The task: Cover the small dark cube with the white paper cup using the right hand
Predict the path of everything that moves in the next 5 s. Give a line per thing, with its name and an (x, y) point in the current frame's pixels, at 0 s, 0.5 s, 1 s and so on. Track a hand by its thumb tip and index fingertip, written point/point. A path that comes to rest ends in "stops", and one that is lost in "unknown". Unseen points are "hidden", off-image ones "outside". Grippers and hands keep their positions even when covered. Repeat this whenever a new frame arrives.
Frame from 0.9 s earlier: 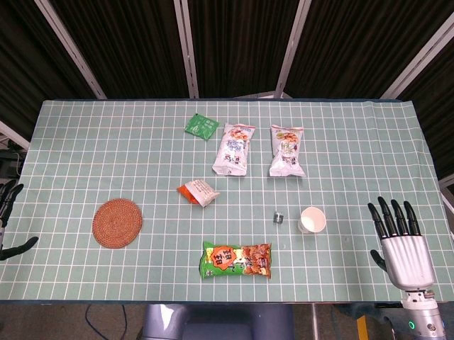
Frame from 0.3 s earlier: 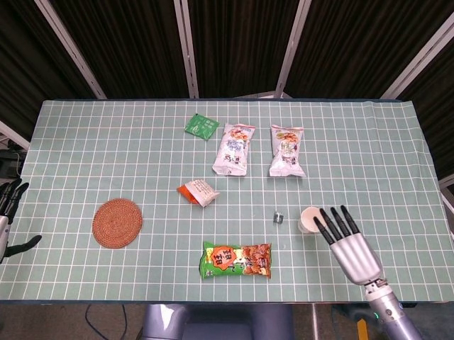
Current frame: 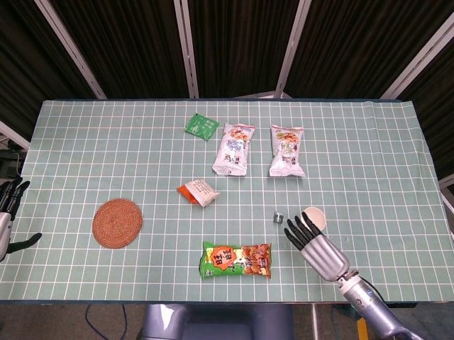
white paper cup: (311, 220) (311, 220) (317, 217) (321, 218) (313, 222) (304, 231) (298, 239) (299, 237) (302, 234) stops
right robot hand: (312, 254)/(286, 229) (315, 239)/(281, 220) (333, 232)/(293, 216) (334, 229)/(300, 216) (318, 234)/(298, 210) (306, 241)/(294, 215) (304, 250)/(289, 222) (312, 255)/(286, 222) (297, 258)/(268, 241) (294, 254)/(261, 240) (303, 249)/(271, 235)

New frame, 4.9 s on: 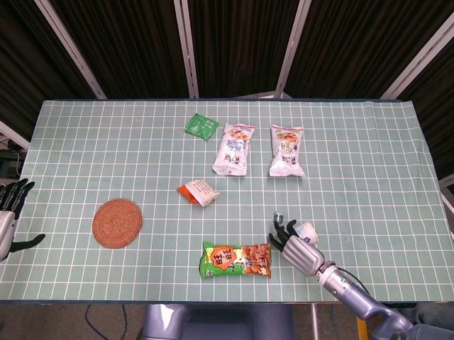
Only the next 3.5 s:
white paper cup: (302, 234) (303, 238) hidden (287, 205) (277, 203) (275, 204) (278, 210) (282, 216)
right robot hand: (302, 249)/(270, 235) (305, 249)/(278, 237) (297, 243)/(275, 227) (285, 217)/(280, 188) (274, 212)/(270, 183) (272, 212)/(268, 185) (274, 220)/(270, 186) (277, 227)/(272, 190)

